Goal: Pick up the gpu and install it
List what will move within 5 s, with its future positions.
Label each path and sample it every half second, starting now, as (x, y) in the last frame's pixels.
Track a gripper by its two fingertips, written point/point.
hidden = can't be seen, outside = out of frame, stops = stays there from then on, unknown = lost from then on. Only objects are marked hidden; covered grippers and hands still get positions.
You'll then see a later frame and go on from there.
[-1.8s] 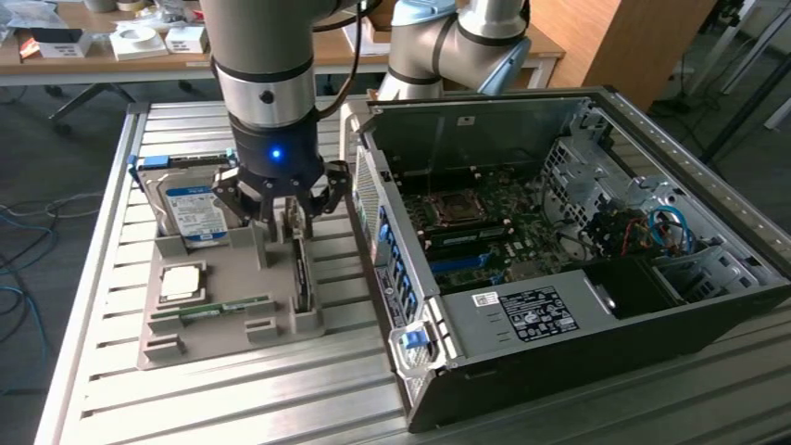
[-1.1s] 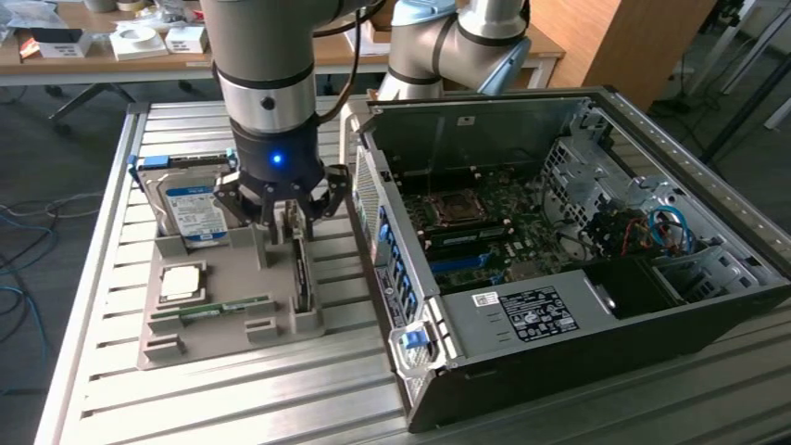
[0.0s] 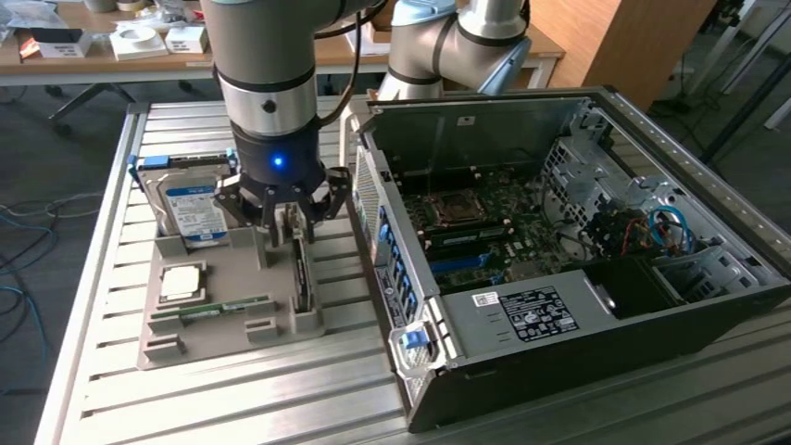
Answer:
gripper: (309, 240)/(277, 243) (309, 240)/(277, 243) (310, 242)/(278, 246) (310, 245)/(278, 249) (310, 246)/(279, 249) (313, 245)/(282, 249) (313, 247)/(282, 250) (313, 251)/(283, 254) stops

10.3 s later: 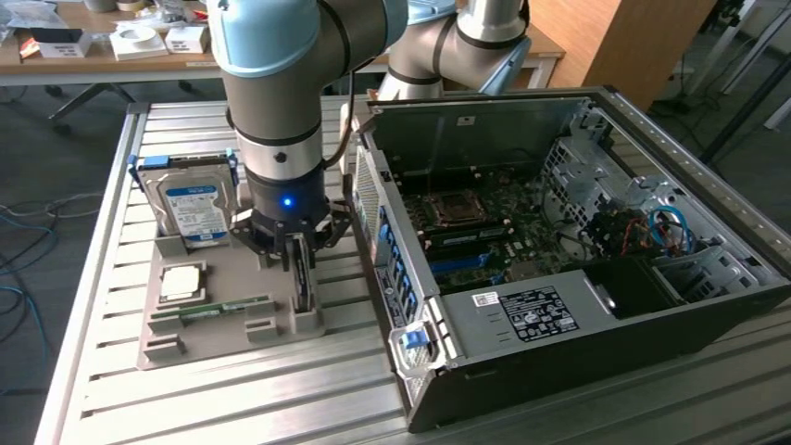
graphics card: (299, 262) (299, 262) (299, 262) (299, 262) (299, 261) (298, 261) (298, 260) (297, 256) (297, 251) (296, 247) (295, 242)
gripper: (311, 265)/(288, 267) (311, 265)/(288, 267) (311, 265)/(288, 267) (306, 266)/(293, 267) (306, 266)/(293, 267) (306, 265)/(293, 267) (306, 263)/(293, 264) (306, 259)/(292, 260) (305, 254)/(291, 255) (305, 248)/(291, 249) (304, 241)/(290, 243)

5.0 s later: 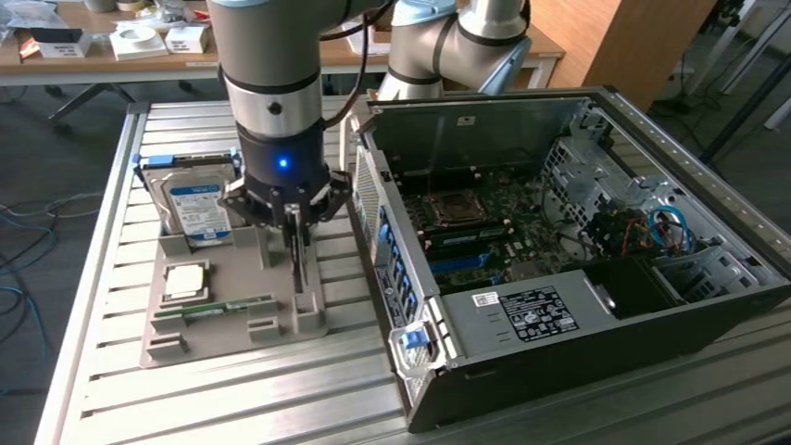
graphics card: (295, 242) (295, 235) (294, 228) (293, 220) (292, 211) (291, 202) (291, 193) (290, 184) (290, 174) (289, 166) (289, 161)
gripper: (304, 241)/(290, 243) (304, 235)/(289, 236) (303, 228)/(288, 229) (302, 220)/(287, 222) (302, 213)/(286, 214) (301, 204)/(285, 205) (300, 195)/(284, 196) (299, 186)/(283, 187) (299, 176)/(281, 177) (298, 166)/(280, 167) (297, 156)/(279, 157)

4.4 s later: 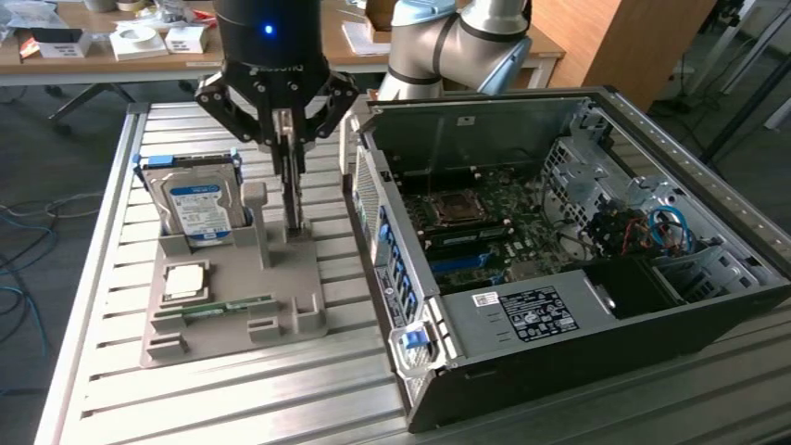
graphics card: (289, 167) (289, 162) (289, 157) (288, 152) (288, 147) (292, 145) (299, 144) (309, 143) (320, 142) (331, 142) (344, 141)
gripper: (298, 168)/(281, 169) (297, 158)/(279, 159) (296, 151)/(278, 152) (296, 150)/(278, 151) (297, 150)/(279, 151) (301, 150)/(283, 151) (309, 149)/(291, 150) (318, 148)/(300, 149) (328, 147)/(311, 148) (339, 146)/(321, 147) (350, 145)/(333, 146)

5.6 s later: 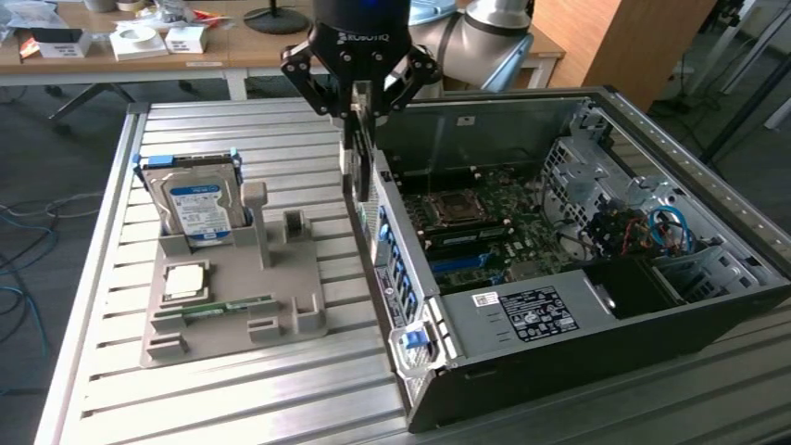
graphics card: (362, 140) (373, 139) (388, 138) (400, 138) (414, 137) (428, 136) (441, 135) (453, 134) (466, 133) (479, 133) (494, 133)
gripper: (364, 144)/(347, 145) (376, 143)/(360, 144) (389, 142)/(372, 142) (401, 140)/(385, 141) (415, 139)/(399, 140) (430, 138)/(414, 138) (443, 136)/(428, 137) (457, 135)/(442, 136) (470, 134)/(455, 134) (482, 132)/(468, 133) (496, 131)/(482, 132)

